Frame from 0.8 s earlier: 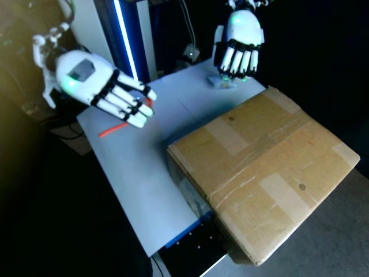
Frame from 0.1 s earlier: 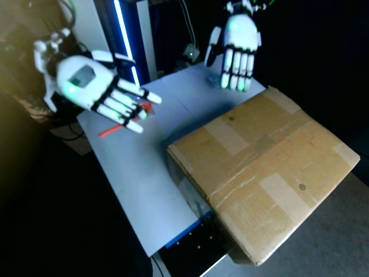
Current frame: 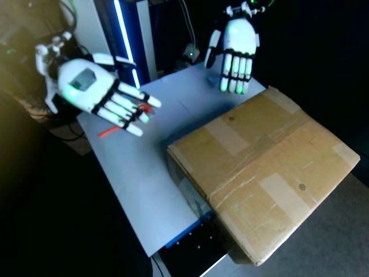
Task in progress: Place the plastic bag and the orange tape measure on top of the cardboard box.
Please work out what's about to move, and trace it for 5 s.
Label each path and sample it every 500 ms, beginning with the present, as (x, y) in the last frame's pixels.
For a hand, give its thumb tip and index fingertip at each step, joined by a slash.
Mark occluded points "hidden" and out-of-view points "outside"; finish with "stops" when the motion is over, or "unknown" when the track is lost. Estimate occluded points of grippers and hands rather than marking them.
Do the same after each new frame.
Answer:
orange tape measure: (141, 108) (141, 108) (141, 108) (139, 108) (137, 108) (135, 107) (143, 102) (160, 98) (178, 93) (209, 123) (242, 141)
small plastic bag: (222, 82) (222, 82) (222, 82) (225, 83) (229, 84) (235, 79) (245, 66) (256, 58) (268, 49) (277, 78) (282, 115)
left robot hand: (134, 65)/(160, 105) (133, 78)/(153, 114) (133, 99)/(155, 126) (132, 101)/(152, 123) (131, 103)/(149, 122) (130, 101)/(147, 117) (137, 96)/(157, 108) (153, 93)/(178, 104) (170, 89)/(199, 100) (199, 120)/(222, 125) (232, 144)/(266, 136)
right robot hand: (207, 68)/(223, 91) (205, 72)/(221, 97) (205, 75)/(221, 98) (215, 78)/(226, 96) (224, 80)/(230, 95) (232, 74)/(238, 87) (243, 61)/(249, 74) (257, 53)/(260, 68) (270, 45)/(271, 62) (279, 72)/(277, 94) (280, 109)/(283, 127)

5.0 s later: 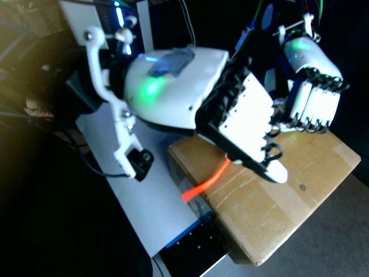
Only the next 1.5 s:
orange tape measure: (242, 141) (244, 147) stops
small plastic bag: (282, 115) hidden hidden (281, 127)
left robot hand: (232, 144)/(266, 136) (230, 140)/(278, 144) (224, 128)/(278, 124) (216, 110)/(271, 87)
right robot hand: (280, 109)/(283, 127) (288, 113)/(306, 135) (293, 100)/(320, 120) (296, 74)/(327, 89)

